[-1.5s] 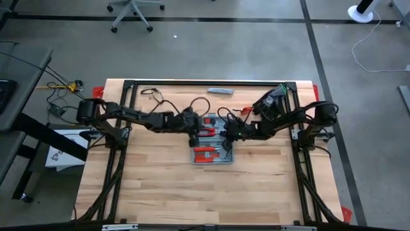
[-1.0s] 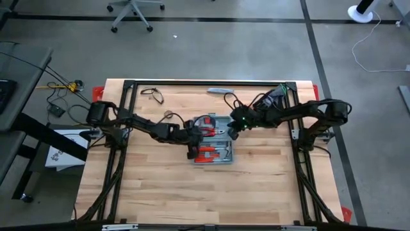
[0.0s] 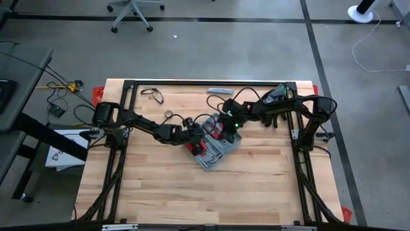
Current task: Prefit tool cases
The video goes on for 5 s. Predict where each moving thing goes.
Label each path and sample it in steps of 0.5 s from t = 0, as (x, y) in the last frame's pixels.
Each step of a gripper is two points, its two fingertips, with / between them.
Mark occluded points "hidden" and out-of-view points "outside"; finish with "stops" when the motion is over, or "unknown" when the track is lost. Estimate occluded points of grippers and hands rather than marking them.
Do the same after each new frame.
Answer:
grey plastic tool case: (212, 142) (213, 143) (213, 144) (214, 146) (214, 145) (215, 145) (217, 143) (219, 143) (221, 147) stops
red-handled pliers: (216, 133) (217, 135) (217, 136) (218, 137) (218, 137) (218, 137) (219, 137) (220, 139) (221, 143) stops
robot's left gripper: (202, 135)/(202, 135) (204, 139)/(204, 139) (210, 144)/(210, 144) (210, 148)/(210, 148) (211, 147)/(211, 147) (211, 146)/(211, 146) (212, 145)/(212, 145) (214, 147)/(214, 147) (216, 151)/(216, 151) (214, 147)/(214, 147) (214, 136)/(212, 142)
robot's right gripper: (218, 139)/(218, 139) (223, 139)/(223, 139) (231, 142)/(231, 142) (230, 143)/(230, 143) (229, 145)/(229, 145) (225, 146)/(225, 146) (216, 143)/(216, 143) (217, 141)/(217, 141) (220, 137)/(220, 137) (227, 139)/(227, 139) (224, 140)/(224, 140)

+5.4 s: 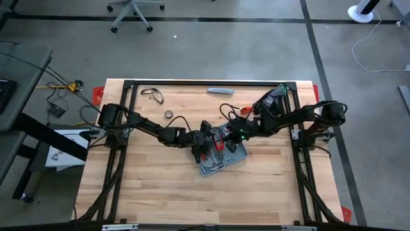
red-handled pliers: (220, 144) (220, 144) (224, 142) (224, 143) (221, 143) (218, 140) (199, 126) (183, 115) (181, 116) stops
robot's left gripper: (215, 134)/(212, 141) (216, 136)/(213, 142) (216, 135)/(213, 141) (217, 135)/(214, 141) (216, 135)/(213, 141) (214, 135)/(214, 137) (195, 121)/(195, 123) (175, 115)/(175, 117) (171, 111)/(175, 118) (175, 110)/(180, 118) (191, 120)/(194, 126)
robot's right gripper: (223, 140)/(223, 140) (221, 140)/(221, 140) (225, 138)/(225, 138) (227, 138)/(227, 138) (220, 141)/(220, 141) (218, 139)/(218, 139) (221, 138)/(221, 138) (222, 138)/(222, 138) (221, 137)/(221, 137) (227, 141)/(227, 141) (235, 155)/(235, 155)

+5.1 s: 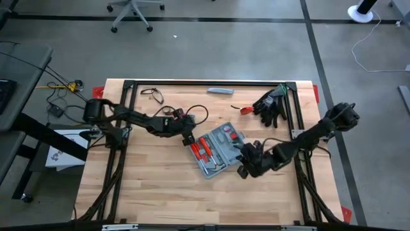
grey plastic tool case: (220, 150) (218, 150) (211, 153) (209, 146) (211, 144) (215, 149) (215, 152) (215, 152) (214, 142) stops
red-handled screwdriver: (208, 151) (208, 151) (203, 159) (204, 155) (206, 154) (209, 158) (211, 161) (211, 161) (210, 151) stops
red-handled screwdriver: (199, 157) (200, 158) (199, 170) (206, 166) (207, 166) (210, 170) (211, 173) (213, 173) (213, 162) stops
robot's left gripper: (192, 122)/(194, 127) (196, 139)/(196, 141) (191, 150)/(191, 150) (190, 149)/(190, 149) (191, 146)/(191, 146) (196, 147)/(196, 147) (196, 152)/(196, 152) (200, 152)/(200, 152) (199, 141)/(199, 141) (200, 137)/(200, 137) (204, 143)/(204, 143)
robot's right gripper: (236, 157)/(236, 157) (238, 159)/(238, 159) (232, 150)/(232, 150) (227, 137)/(227, 137) (230, 136)/(230, 136) (238, 141)/(238, 141) (237, 155)/(237, 155) (236, 158)/(236, 158) (234, 143)/(234, 143) (235, 140)/(235, 140) (232, 148)/(232, 148)

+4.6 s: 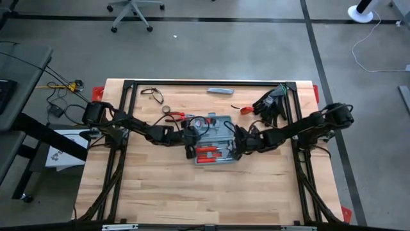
grey plastic tool case: (214, 140) (213, 140) (213, 140) (210, 139) (209, 138) (212, 137) (216, 136) (213, 130) (209, 123) stops
red-handled screwdriver: (210, 149) (209, 149) (209, 149) (207, 148) (205, 147) (207, 145) (209, 144) (208, 138) (207, 129) (208, 124) (208, 124)
red-handled screwdriver: (213, 160) (212, 160) (211, 160) (209, 159) (207, 158) (207, 156) (208, 154) (208, 149) (209, 141) stops
robot's left gripper: (201, 139)/(201, 139) (205, 143)/(205, 143) (205, 143)/(205, 148) (206, 141)/(207, 151) (199, 142)/(198, 151) (198, 137)/(197, 146) (201, 139)/(200, 143) (202, 137)/(202, 139) (201, 127)/(201, 128) (197, 126)/(197, 127) (203, 120)/(203, 128)
robot's right gripper: (234, 141)/(234, 141) (231, 147)/(231, 147) (231, 147)/(231, 147) (229, 149)/(229, 149) (227, 150)/(227, 150) (227, 150)/(227, 150) (227, 151)/(227, 151) (228, 149)/(228, 149) (229, 145)/(229, 145) (231, 143)/(231, 143) (232, 142)/(232, 142)

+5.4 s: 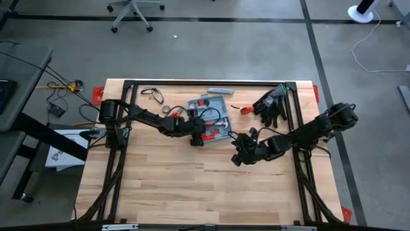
grey plastic tool case: (210, 119) (209, 119) (208, 120) (208, 120) (208, 120) (208, 120) (208, 120) (208, 121) (209, 127) (205, 128) (204, 128)
red-handled screwdriver: (210, 124) (199, 126) (181, 120) (154, 126) (148, 128) stops
red-handled screwdriver: (211, 137) (210, 137) (210, 138) (209, 138) (209, 138) (209, 138) (209, 138) (209, 139) (209, 145) (207, 147) (206, 146)
robot's left gripper: (202, 123)/(203, 129) (202, 128)/(202, 129) (190, 118)/(190, 120) (150, 123)/(151, 124) (140, 129)/(145, 133) (153, 131)/(157, 135) (189, 121)/(192, 125) (198, 128)/(200, 131) (200, 137)/(202, 141) (200, 139)/(201, 143) (195, 140)/(195, 147)
robot's right gripper: (232, 142)/(232, 142) (232, 142)/(232, 142) (233, 142)/(233, 142) (233, 143)/(233, 143) (233, 143)/(233, 143) (232, 142)/(232, 142) (222, 135)/(222, 135) (222, 136)/(222, 136) (222, 145)/(222, 145) (220, 145)/(220, 145) (218, 146)/(218, 146)

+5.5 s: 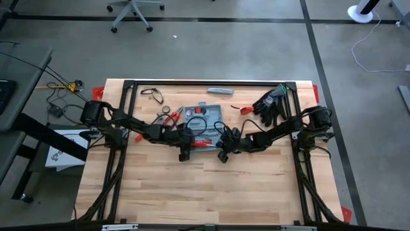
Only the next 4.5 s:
red-handled screwdriver: (204, 145) (203, 145) (203, 144) (202, 147) (201, 148) (199, 148) (197, 145) (197, 146) (184, 142) (167, 137)
robot's left gripper: (195, 143)/(195, 145) (195, 142)/(195, 143) (197, 144)/(197, 146) (198, 145)/(198, 151) (198, 144)/(198, 146) (198, 141)/(197, 149) (191, 139)/(191, 148) (192, 144)/(192, 148) (192, 142)/(192, 145) (172, 128)/(173, 131)

